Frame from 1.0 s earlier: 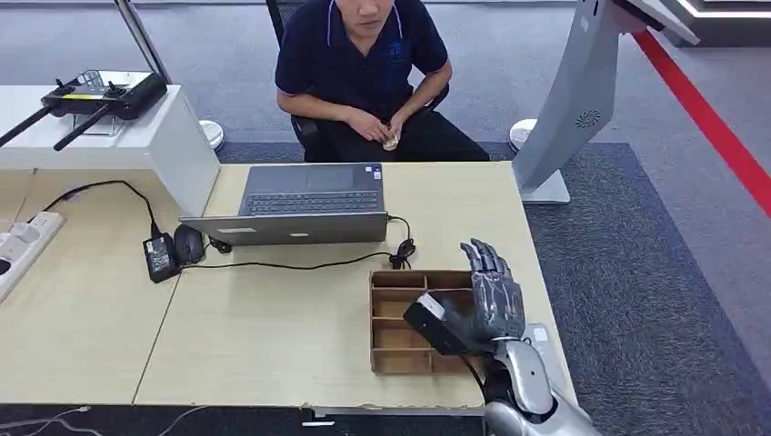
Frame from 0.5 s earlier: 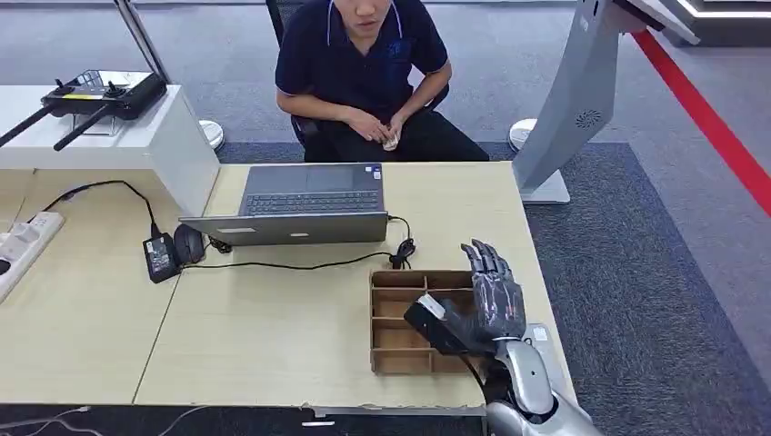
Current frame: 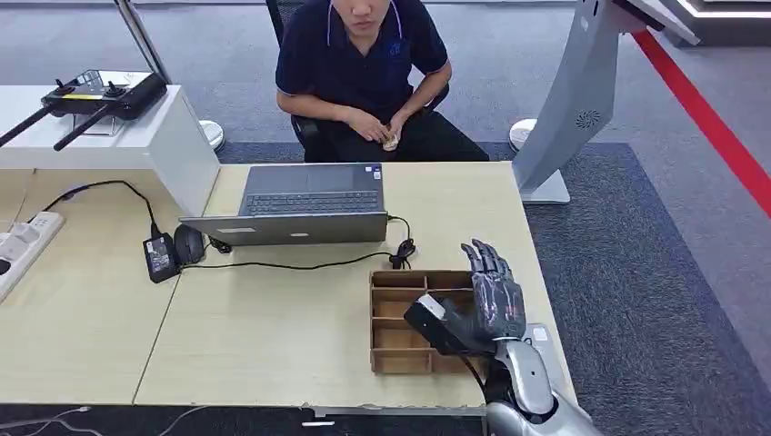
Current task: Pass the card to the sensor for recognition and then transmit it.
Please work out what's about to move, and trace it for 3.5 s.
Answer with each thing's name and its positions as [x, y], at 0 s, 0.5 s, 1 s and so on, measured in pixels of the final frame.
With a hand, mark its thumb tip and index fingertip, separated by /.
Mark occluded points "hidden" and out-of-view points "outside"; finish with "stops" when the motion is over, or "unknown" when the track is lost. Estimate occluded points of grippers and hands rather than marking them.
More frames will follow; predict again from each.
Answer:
thin card: [449, 291] [449, 291] [449, 291] [453, 288] [458, 279] [476, 262] [504, 240] [525, 223]
robot hand: [446, 301]/[463, 246] [453, 294]/[457, 271] [448, 297]/[453, 266] [452, 292]/[452, 274] [458, 281]/[455, 273] [474, 264]/[471, 255] [498, 242]/[495, 232] [518, 224]/[514, 214]
human hand on the right: [390, 133]/[393, 143] [390, 133]/[393, 143] [390, 133]/[393, 143] [390, 133]/[393, 143] [390, 133]/[392, 143] [410, 143]/[421, 158] [444, 161]/[471, 183] [471, 176]/[511, 204]

